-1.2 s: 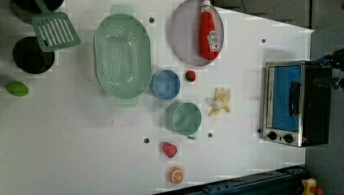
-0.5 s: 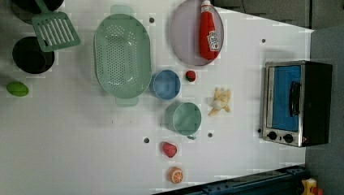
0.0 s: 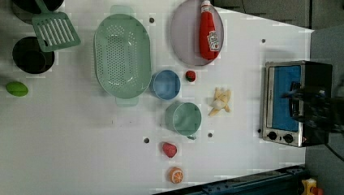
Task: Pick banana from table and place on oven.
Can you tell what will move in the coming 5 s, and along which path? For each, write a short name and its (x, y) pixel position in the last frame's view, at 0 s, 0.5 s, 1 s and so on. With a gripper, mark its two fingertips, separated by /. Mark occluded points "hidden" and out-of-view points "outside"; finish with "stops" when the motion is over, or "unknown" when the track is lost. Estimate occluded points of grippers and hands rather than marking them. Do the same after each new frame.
peeled toy banana: (220, 101) (220, 101) (220, 101) (220, 101) (221, 101) (233, 97) (278, 94) (322, 94) (335, 92) (334, 111) (326, 117)
black robot gripper: (282, 96)/(294, 118) (243, 96)/(256, 114) (225, 93)/(237, 109) (216, 96)/(227, 111) (217, 99)/(225, 109) (232, 97)/(235, 103) (279, 92)/(284, 101) (326, 92)/(331, 103) (340, 88)/(342, 99) (339, 108)/(342, 117) (338, 108)/(342, 121)

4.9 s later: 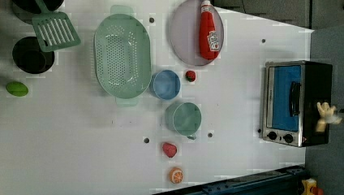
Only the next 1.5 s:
peeled toy banana: (327, 116) (323, 117) (320, 118) (320, 118)
black robot gripper: (339, 111)/(342, 122) (337, 100)/(342, 117) (335, 89)/(342, 113) outside

